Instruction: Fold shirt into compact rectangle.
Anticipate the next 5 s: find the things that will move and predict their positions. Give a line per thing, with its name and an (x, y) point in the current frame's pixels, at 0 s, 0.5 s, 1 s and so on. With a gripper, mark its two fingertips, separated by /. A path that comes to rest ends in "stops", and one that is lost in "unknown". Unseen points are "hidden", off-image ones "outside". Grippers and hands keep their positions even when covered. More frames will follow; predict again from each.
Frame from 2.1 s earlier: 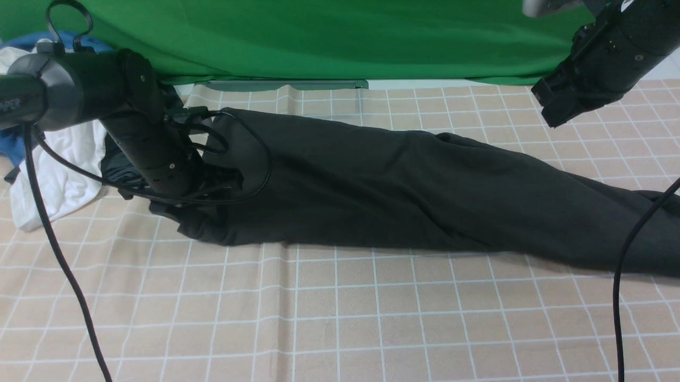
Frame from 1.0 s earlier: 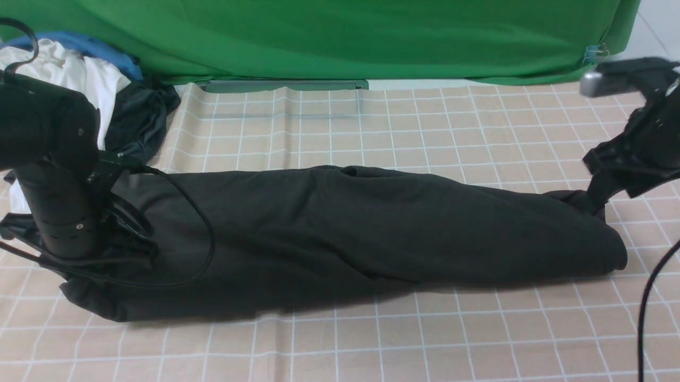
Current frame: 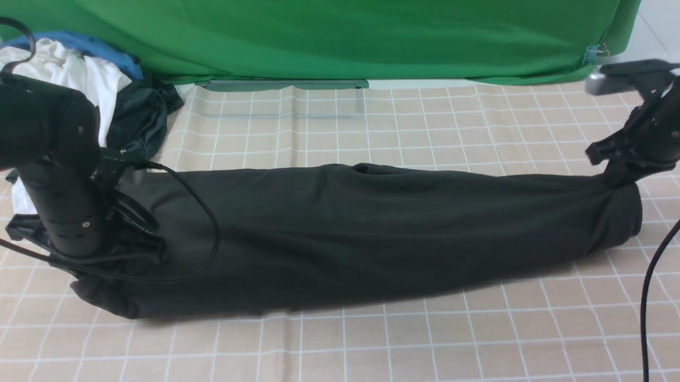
dark gray shirt: (331, 235) (331, 235) (327, 238) (327, 238) (327, 236) (327, 235) (327, 235) (326, 235) (328, 234) (355, 229) (382, 225)
robot's left gripper: (101, 281)/(115, 284) (109, 282)/(122, 284) (60, 207)/(103, 211) (159, 223)/(160, 223) (163, 294)/(164, 294) (163, 293)/(164, 293) (163, 292)/(164, 292) (163, 292)/(164, 292) (162, 292)/(164, 292) (155, 277)/(157, 276) (115, 283)/(117, 283)
robot's right gripper: (610, 185)/(616, 184) (606, 183)/(619, 181) (510, 107)/(534, 100) (380, 185)/(400, 164) (384, 165)/(386, 163) (380, 149)/(398, 132) (569, 159)/(572, 158) (589, 217)/(637, 215) (587, 226)/(595, 225) (656, 193)/(662, 193) (650, 154)/(656, 155)

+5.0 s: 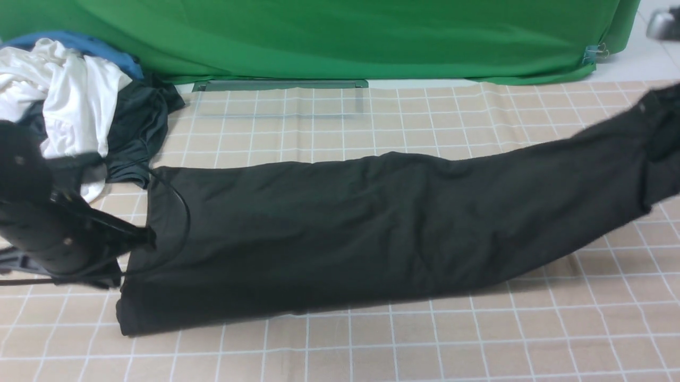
dark gray shirt: (382, 225) (328, 233) (283, 240) (274, 240) (274, 239) (269, 240) (260, 243) (261, 242) (261, 238) (262, 234) (263, 232)
robot's left gripper: (115, 283)/(117, 283) (69, 234)/(71, 233) (81, 232)/(83, 232) (82, 232)/(84, 232) (135, 230)/(137, 230) (174, 283)/(175, 282) (161, 282)/(162, 281) (166, 279)/(168, 279) (170, 278)/(171, 277) (159, 240)/(160, 239) (157, 220)/(159, 220)
robot's right gripper: (650, 154)/(656, 155) (419, 149)/(424, 148) (235, 198)/(241, 197) (168, 219)/(196, 217) (305, 114)/(313, 109) (320, 182)/(333, 161) (312, 198)/(320, 174) (320, 179)/(320, 176) (311, 148)/(312, 145) (313, 145)/(330, 117) (386, 111)/(388, 109)

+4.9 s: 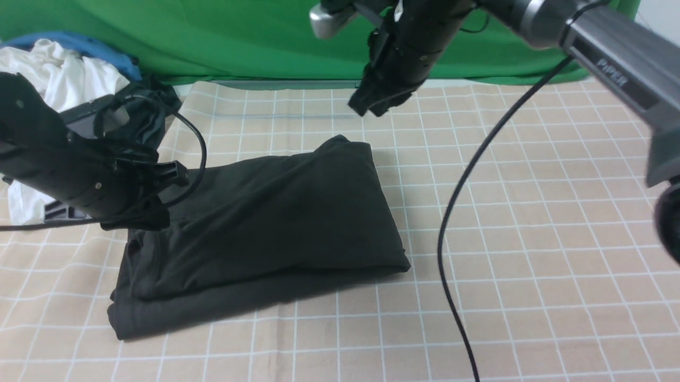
dark gray shirt: (263, 232) (263, 232) (262, 232) (256, 232) (253, 232) (254, 232) (273, 230) (334, 226) (361, 232) stops
robot's left gripper: (164, 221)/(165, 221) (135, 229)/(164, 222) (152, 244)/(156, 243) (131, 217)/(134, 216) (111, 226)/(126, 223) (114, 208)/(120, 207) (115, 236)/(116, 236) (115, 241)/(117, 241) (152, 217)/(154, 217) (272, 222)/(273, 222) (263, 253)/(265, 253)
robot's right gripper: (374, 108)/(376, 106) (436, 128)/(438, 126) (430, 126)/(432, 124) (429, 125)/(431, 124) (417, 135)/(430, 124) (362, 209)/(393, 196) (360, 218)/(365, 215) (456, 215)/(461, 213) (493, 198)/(515, 188) (546, 103)/(549, 102) (669, 81)/(673, 79)

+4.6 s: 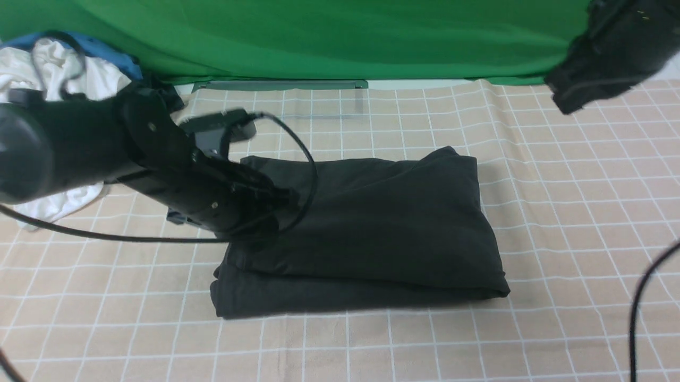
robot's left gripper: (273, 230)/(275, 230) (260, 239)/(262, 239) (164, 137)/(166, 137) (77, 232)/(79, 232) (76, 232)/(78, 232) (23, 260)/(26, 260) (35, 323)/(38, 323) stops
robot's right gripper: (561, 104)/(564, 102) outside outside outside outside outside outside outside outside outside outside

